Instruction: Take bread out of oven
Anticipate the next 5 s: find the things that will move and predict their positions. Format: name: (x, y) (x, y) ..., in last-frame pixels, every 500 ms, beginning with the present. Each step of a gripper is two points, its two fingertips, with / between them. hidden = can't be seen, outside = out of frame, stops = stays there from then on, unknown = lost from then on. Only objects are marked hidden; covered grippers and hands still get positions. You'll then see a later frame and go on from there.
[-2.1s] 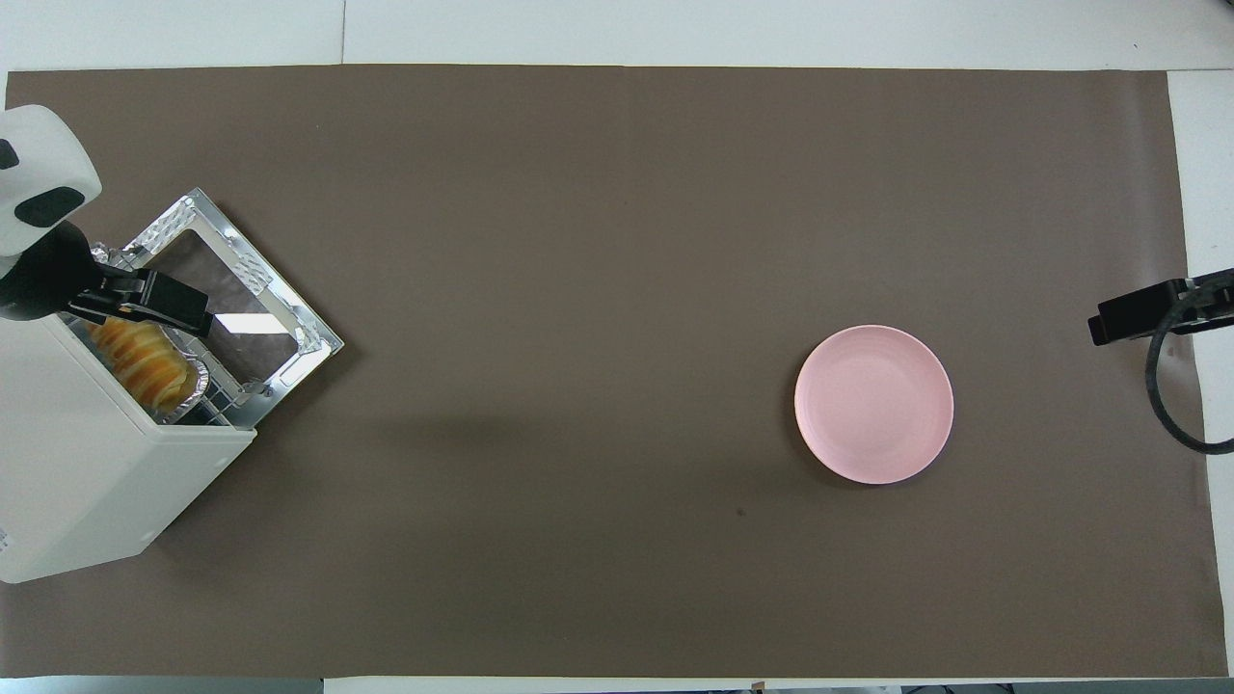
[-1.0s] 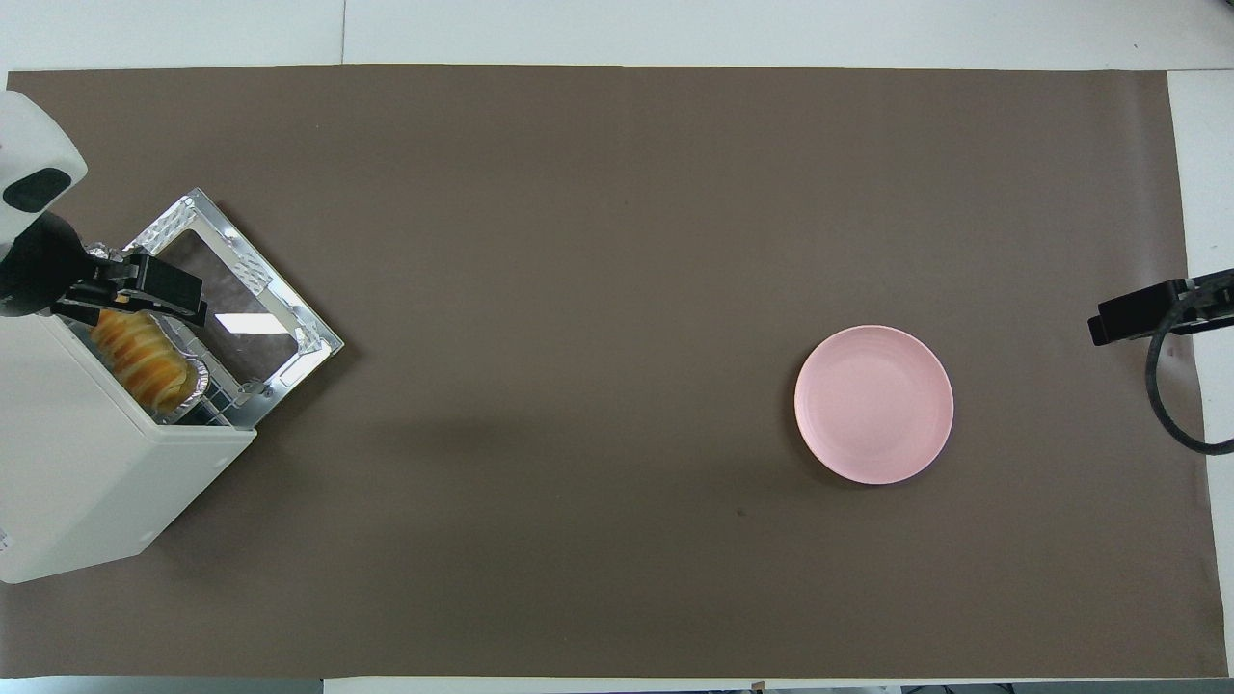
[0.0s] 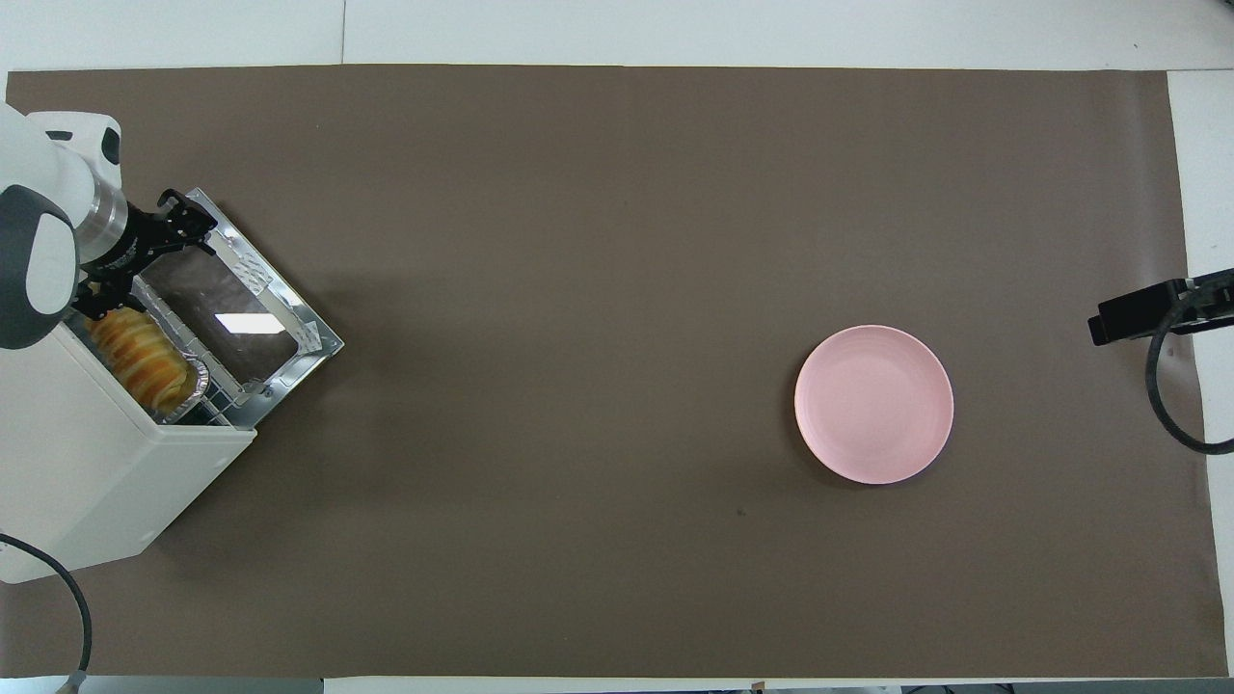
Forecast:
ridged golden bread: (139, 349) (139, 349) (148, 353) (235, 313) (368, 285) hidden hidden (561, 349) stops
aluminium foil tray: (125, 345) (125, 345) (138, 347) (219, 323) (389, 301) (531, 329) (544, 333) (545, 343) stops
robot's left gripper: (199, 247)/(134, 299) (214, 277)/(150, 326) (200, 304)/(177, 324) (264, 276)/(263, 277) (520, 293)/(518, 293) (576, 342)/(575, 342) (587, 350)/(580, 350) (579, 301)/(515, 311) (406, 276)/(324, 301) (248, 345)/(151, 364) (239, 375)/(140, 393)
robot's right gripper: (1217, 314)/(1105, 330) (1217, 315)/(1105, 331) (1211, 331)/(1100, 348) (1212, 331)/(1100, 348) (1212, 332)/(1100, 349) (1216, 333)/(1104, 349) (1220, 333)/(1108, 348) (1217, 333)/(1105, 349) (1060, 312)/(958, 328) (780, 308)/(697, 314) (652, 302)/(583, 302)

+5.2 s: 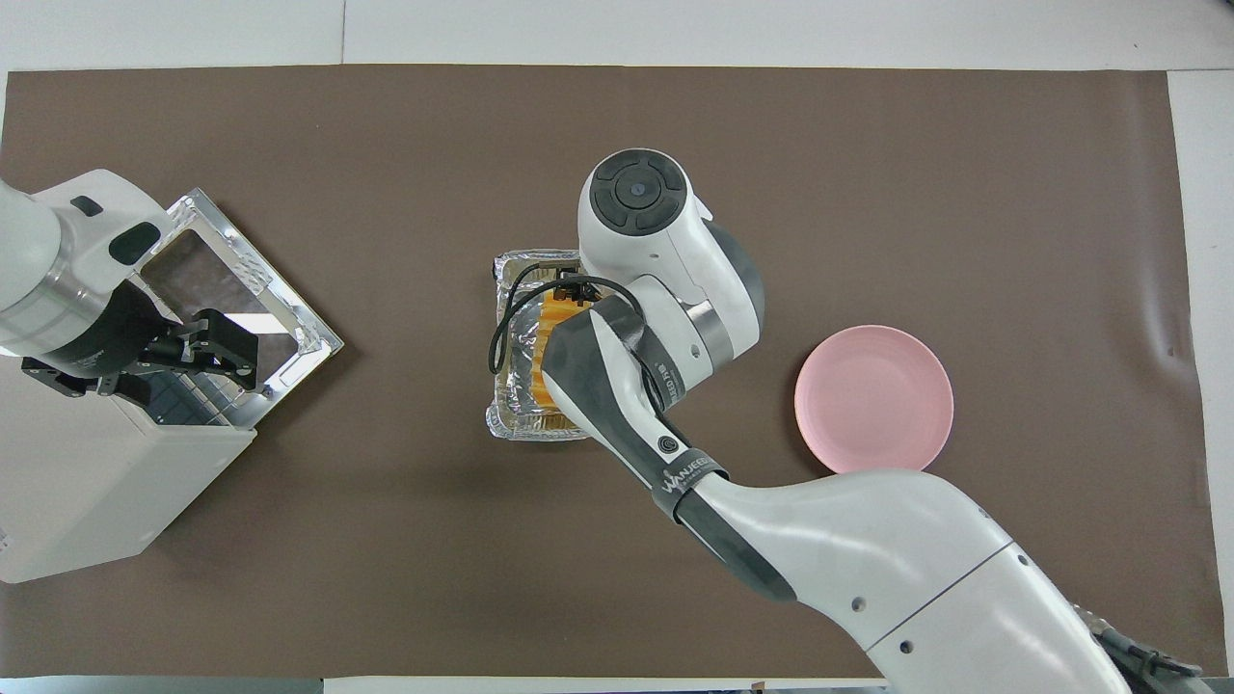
ridged golden bread: (561, 349) (561, 349) (588, 326) (651, 290) (797, 231) (845, 218) (841, 226) (841, 227) hidden hidden hidden
aluminium foil tray: (546, 345) (546, 345) (575, 320) (641, 282) (794, 223) (846, 208) (840, 216) stops
robot's left gripper: (231, 375)/(132, 391) (214, 372)/(115, 383) (205, 360)/(104, 370) stops
robot's right gripper: (643, 310)/(575, 311) (622, 301)/(588, 302) (604, 293)/(603, 293) (718, 213)/(716, 213) (852, 177)/(851, 177) (868, 169)/(867, 169) (898, 168)/(855, 175) (870, 169)/(804, 182) (849, 191)/(789, 203) (853, 197)/(794, 208) (836, 202)/(814, 206)

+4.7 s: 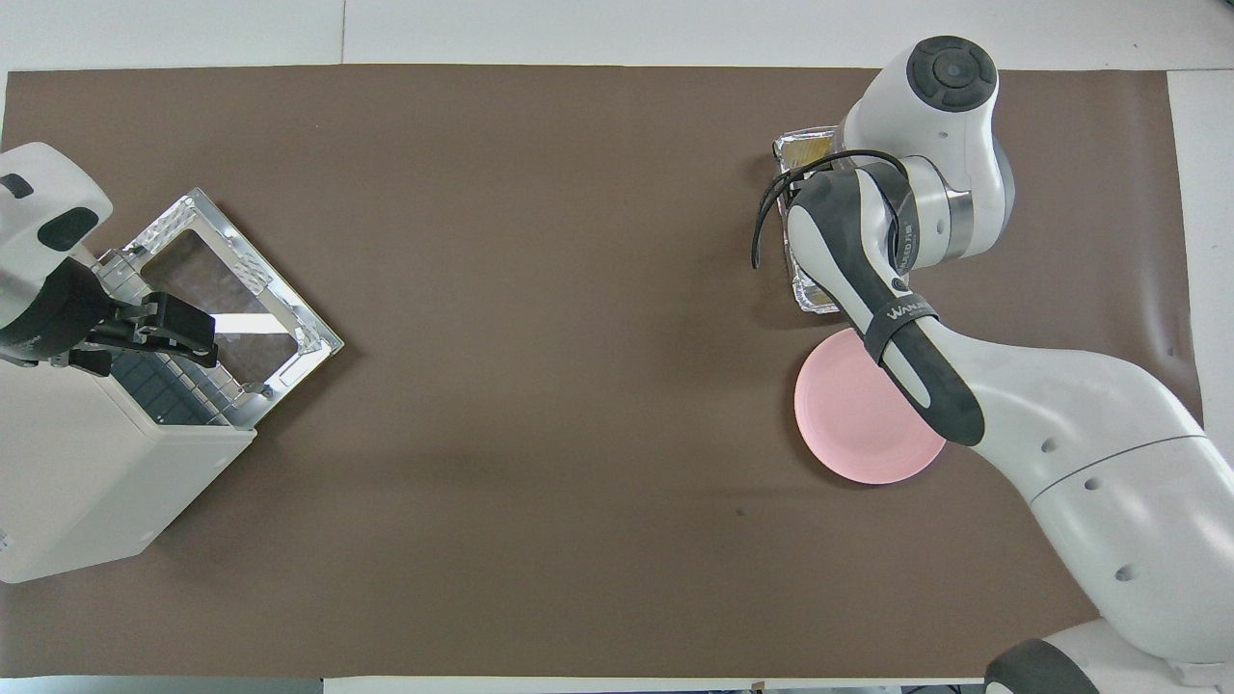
ridged golden bread: hidden hidden hidden (896, 301) (896, 377) (876, 418) stops
robot's right gripper: (848, 197)/(801, 206) (831, 205)/(822, 207) (857, 214)/(849, 215) (892, 268)/(883, 270) (889, 365)/(880, 366) (872, 396)/(864, 397) (877, 397)/(856, 400) (916, 383)/(844, 393) (1007, 328)/(924, 345) (1173, 332)/(1072, 357) outside/(1123, 379)

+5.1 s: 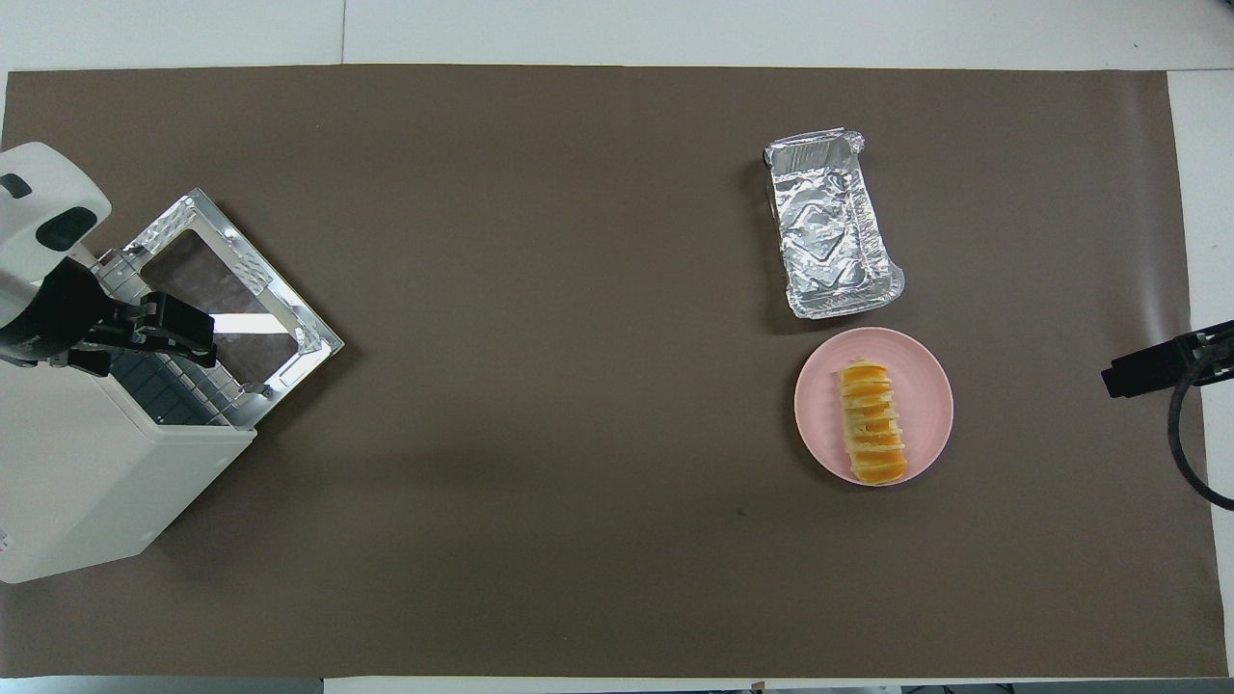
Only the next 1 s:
robot's right gripper: outside/(1124, 367) outside/(1137, 328) (1228, 314)/(1119, 339)

